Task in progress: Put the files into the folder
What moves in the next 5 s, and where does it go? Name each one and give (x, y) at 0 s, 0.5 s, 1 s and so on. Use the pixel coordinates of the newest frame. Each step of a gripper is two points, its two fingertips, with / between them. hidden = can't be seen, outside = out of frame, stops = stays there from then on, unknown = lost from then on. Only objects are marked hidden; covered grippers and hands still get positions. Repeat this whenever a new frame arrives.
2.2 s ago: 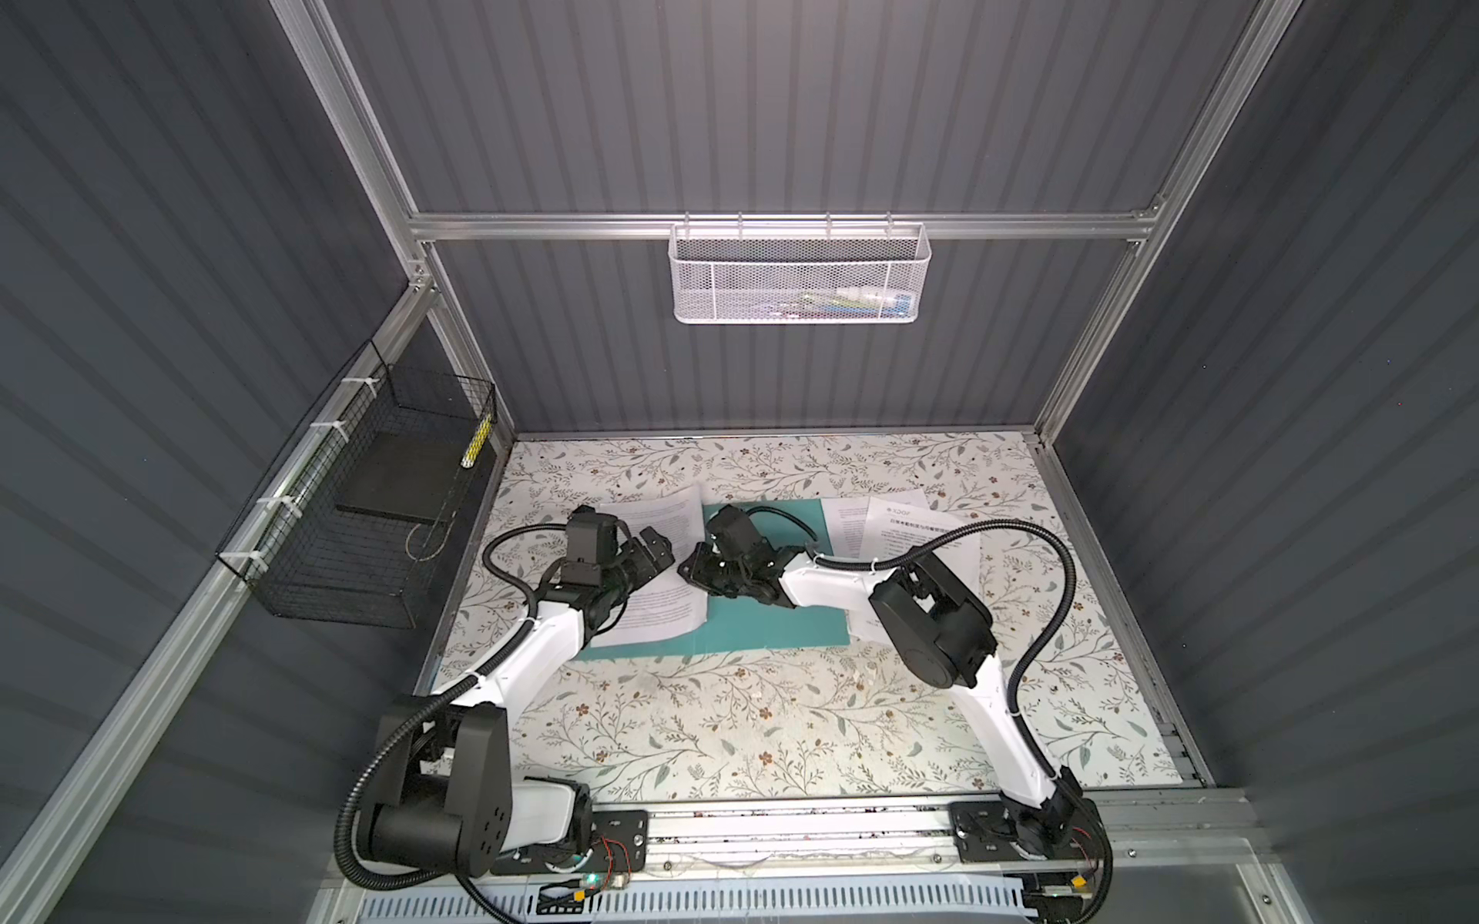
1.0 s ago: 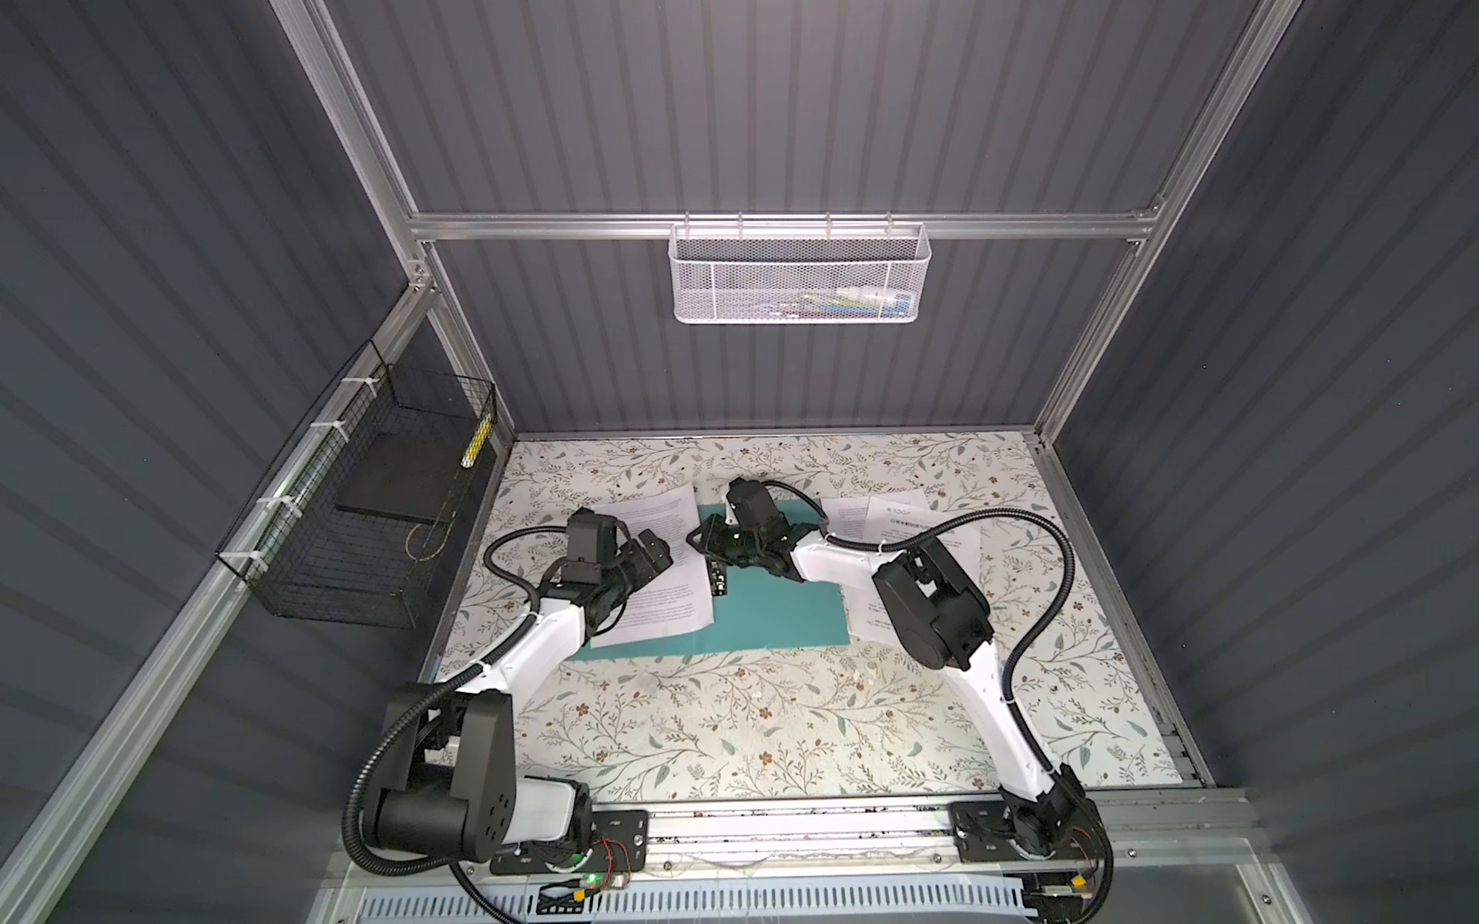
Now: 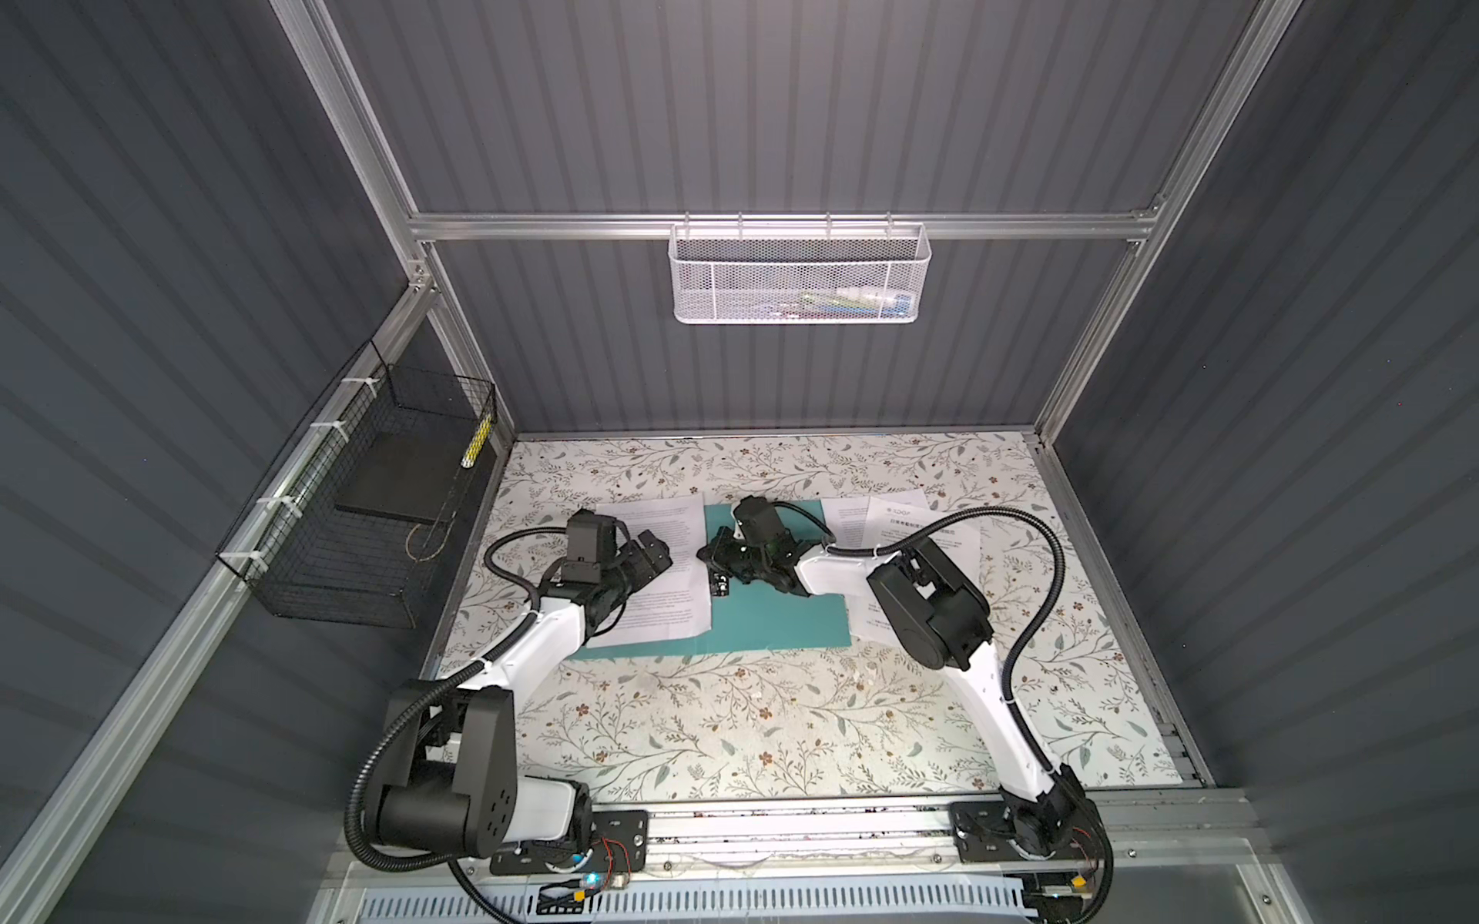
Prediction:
white sheet with dense text: (647, 571) (636, 576) (633, 571) (634, 562) (627, 565) (628, 572) (623, 581) stops
robot's right gripper: (696, 554)/(697, 555) (680, 556)/(681, 557) (681, 538)/(682, 538) (682, 549)/(682, 550) (673, 546)/(673, 546) (678, 559)/(678, 559) (672, 566)/(673, 566) (671, 572)/(672, 572) (670, 567)/(687, 579) (687, 570)/(700, 574) (677, 612)/(690, 617)

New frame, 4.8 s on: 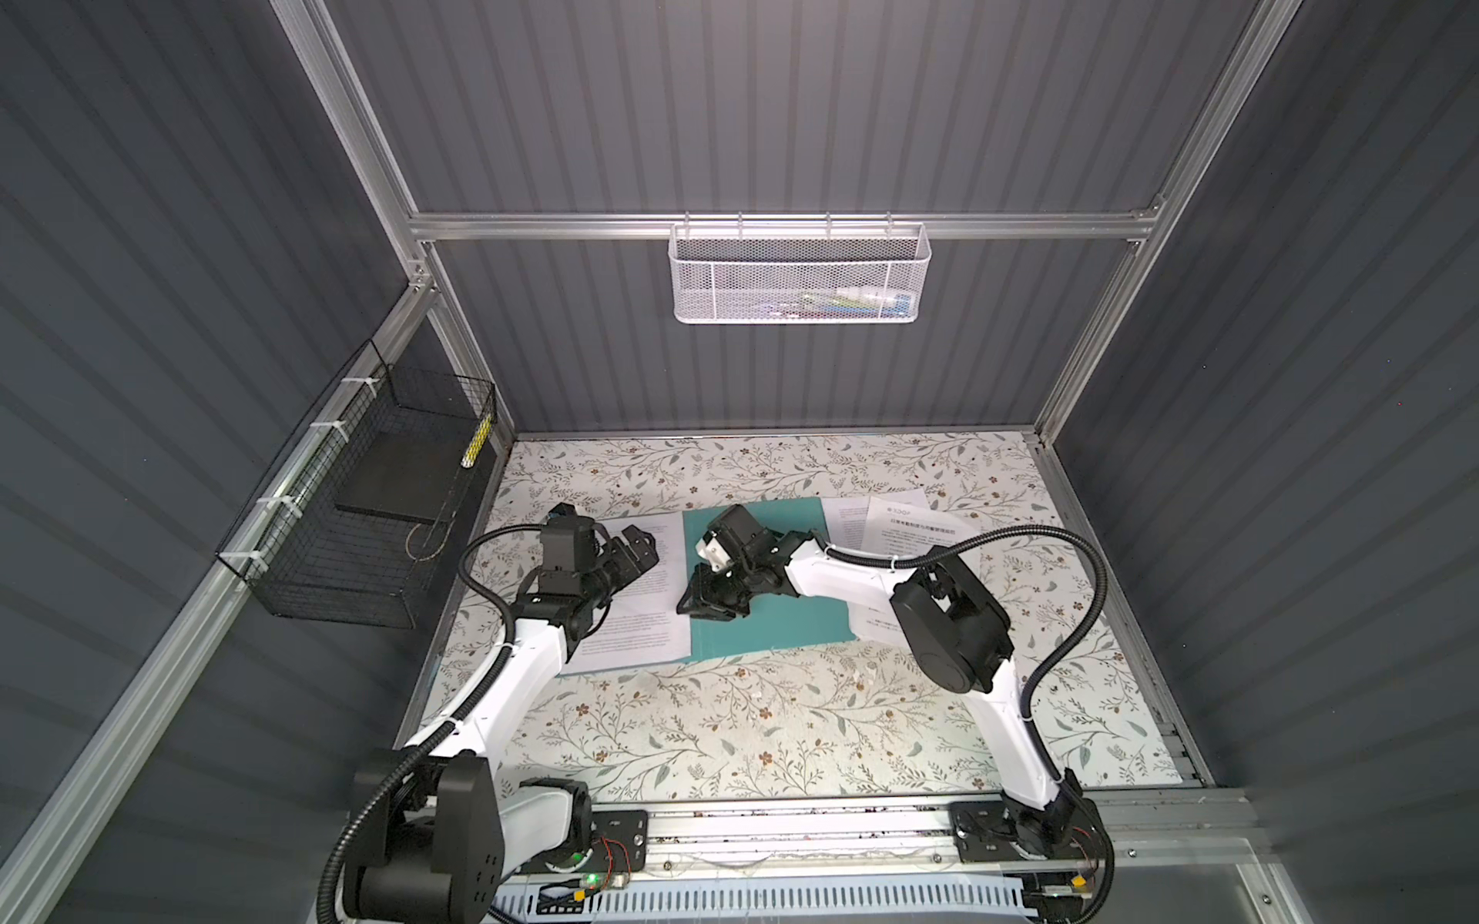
robot's left gripper: (609, 569)/(651, 538) (610, 578)/(651, 548) (609, 588)/(651, 557) (609, 588)/(652, 558) (617, 597)/(656, 574) (641, 619)/(680, 606) (638, 631)/(678, 617) (643, 635)/(676, 621) (637, 647)/(665, 634) stops
robot's right gripper: (677, 609)/(690, 613) (676, 621)/(690, 627) (670, 620)/(683, 627) (672, 621)/(687, 630) (720, 560)/(728, 562) (727, 575)/(733, 576) (717, 587)/(725, 589) stops

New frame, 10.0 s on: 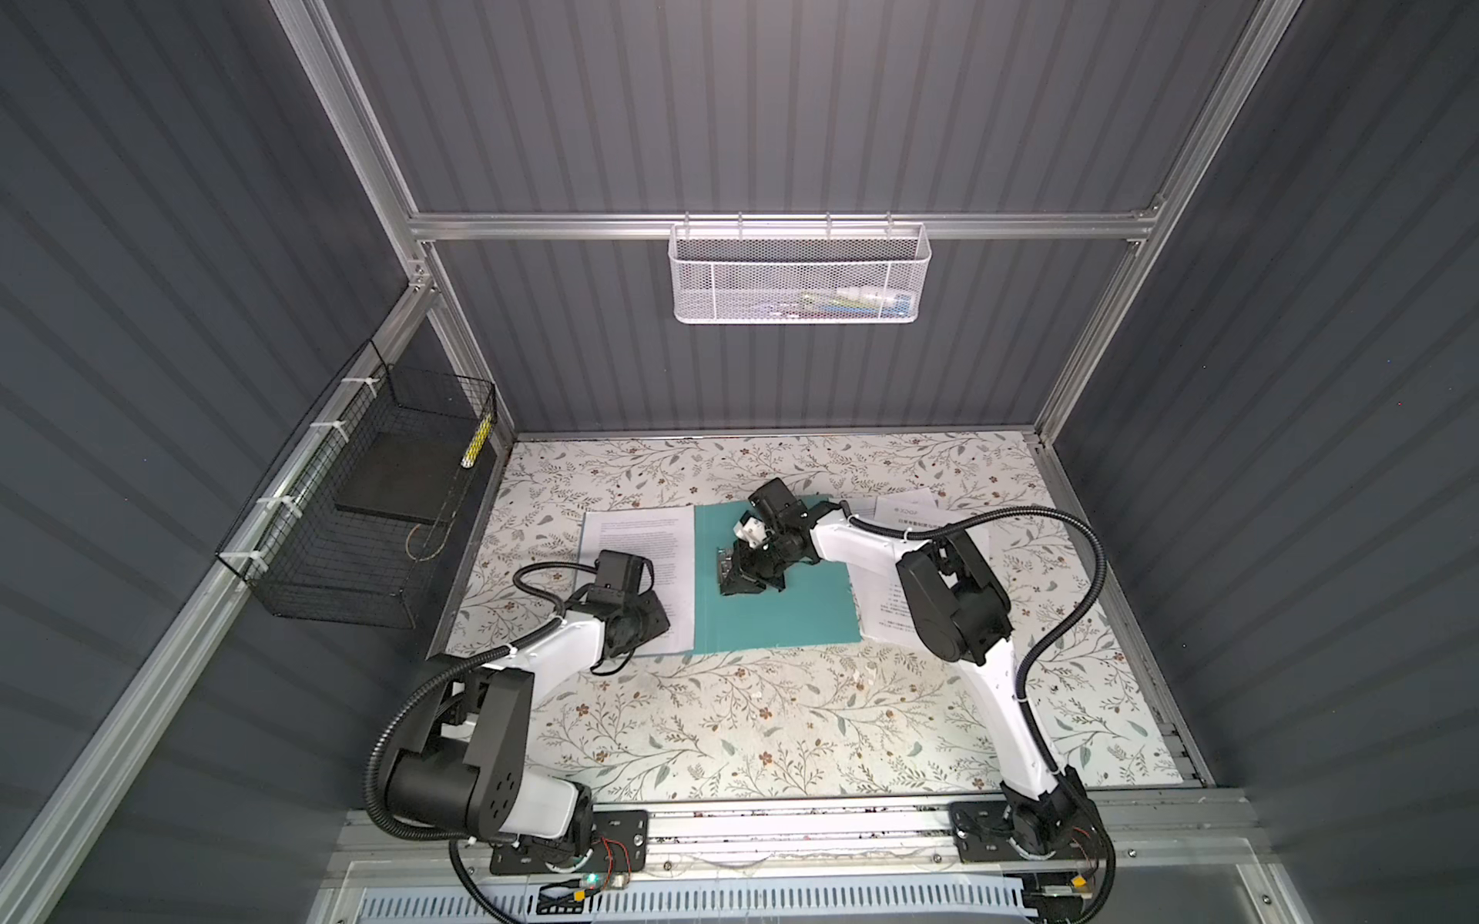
robot's right gripper: (724, 592)/(725, 592) (729, 590)/(730, 590) (727, 583)/(730, 585) (742, 552)/(749, 560) (721, 589)/(727, 593) (699, 577)/(706, 582) (717, 586)/(724, 592) (695, 584)/(701, 589) (697, 548)/(703, 555) (709, 517)/(716, 525) (704, 590)/(705, 591)

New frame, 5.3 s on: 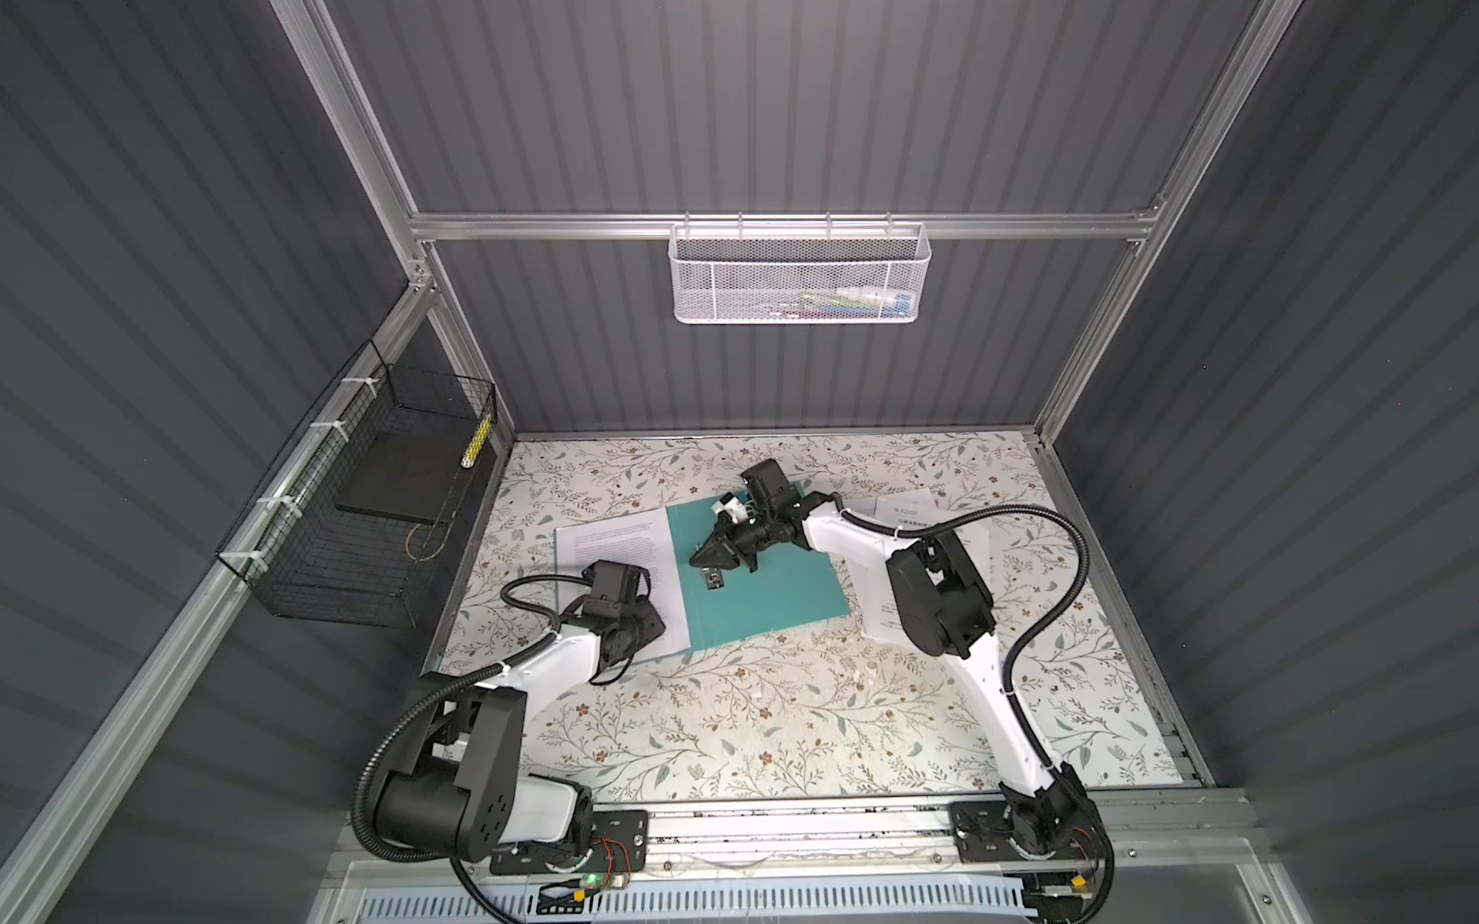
robot's left gripper: (637, 634)/(655, 621) (645, 624)/(662, 613) (639, 620)/(665, 606) (660, 546)/(687, 533) (687, 519)/(715, 508) (680, 470)/(709, 462) (688, 480)/(715, 475) (708, 496)/(733, 495) (717, 513)/(743, 512) (762, 503)/(792, 496) (837, 488)/(866, 484)
robot's right gripper: (690, 563)/(691, 564) (724, 502)/(725, 503) (757, 542)/(784, 548) (771, 586)/(799, 582) (777, 615)/(804, 611) (792, 587)/(820, 585) (823, 582)/(853, 583) (843, 584)/(872, 587) (849, 583)/(877, 590) (896, 538)/(926, 555) (960, 531)/(989, 559)

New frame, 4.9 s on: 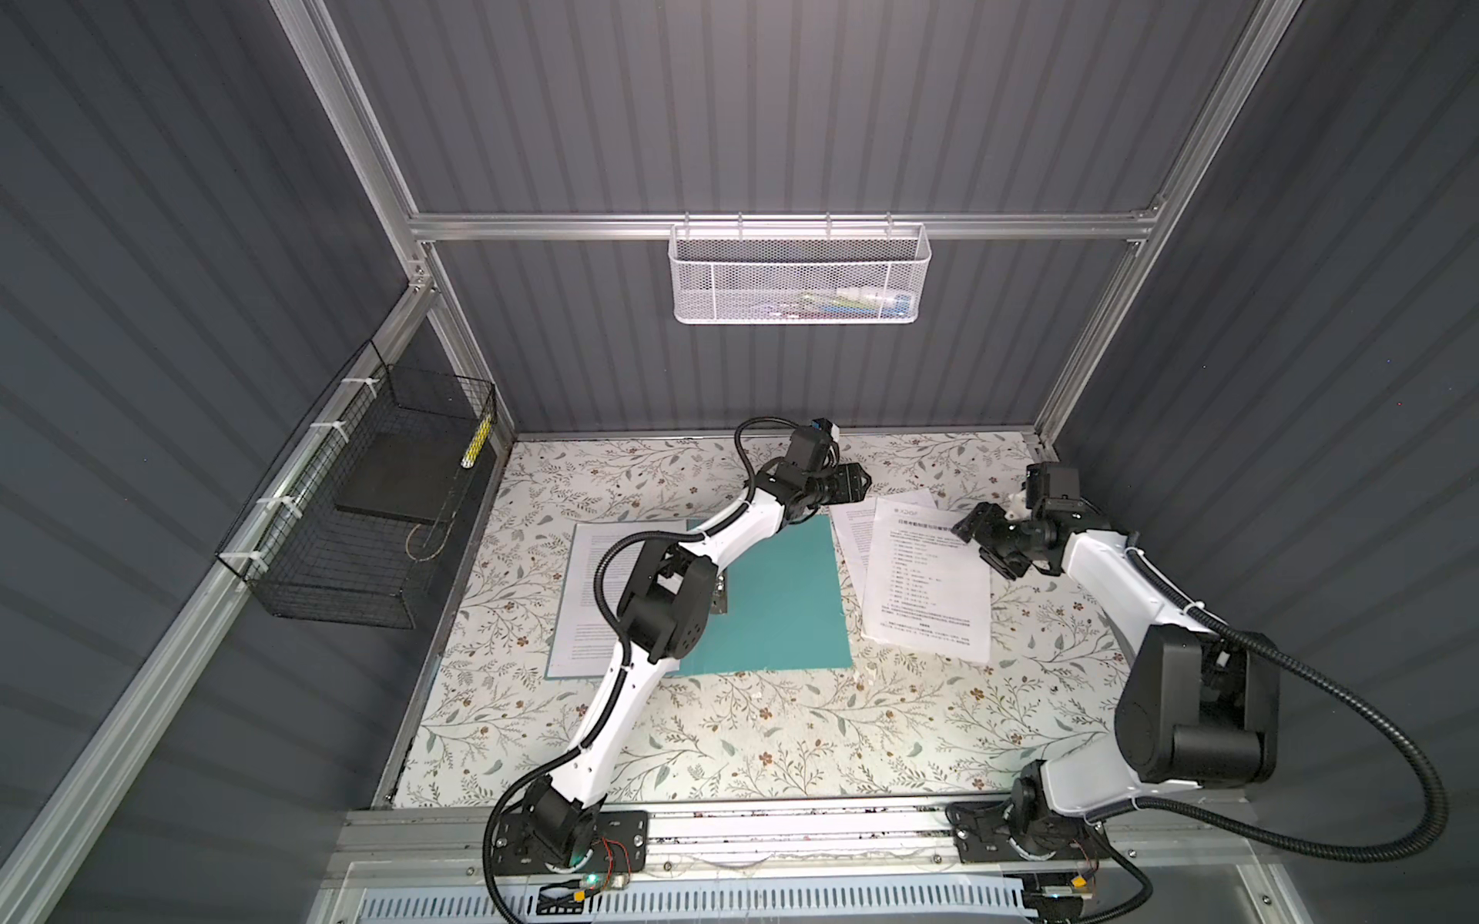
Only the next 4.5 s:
white sheet with printed list: (927, 580) (927, 580) (919, 576) (905, 573) (895, 570) (885, 553) (875, 536) (828, 529) (785, 545) (784, 584)
robot's left gripper: (837, 481)/(867, 477) (841, 499)/(869, 495) (841, 501)/(869, 497) (842, 502)/(869, 497) (842, 501)/(869, 497) (838, 500)/(864, 496) (790, 459)/(815, 450) (735, 464)/(764, 455) (695, 479)/(725, 468) (698, 488)/(727, 477)
robot's right gripper: (953, 529)/(980, 554) (965, 552)/(994, 580) (958, 552)/(984, 578) (942, 540)/(958, 564) (939, 558)/(952, 575) (938, 567)/(939, 568) (922, 522)/(922, 523) (845, 488)/(845, 489) (812, 518)/(813, 519) (829, 585)/(830, 585)

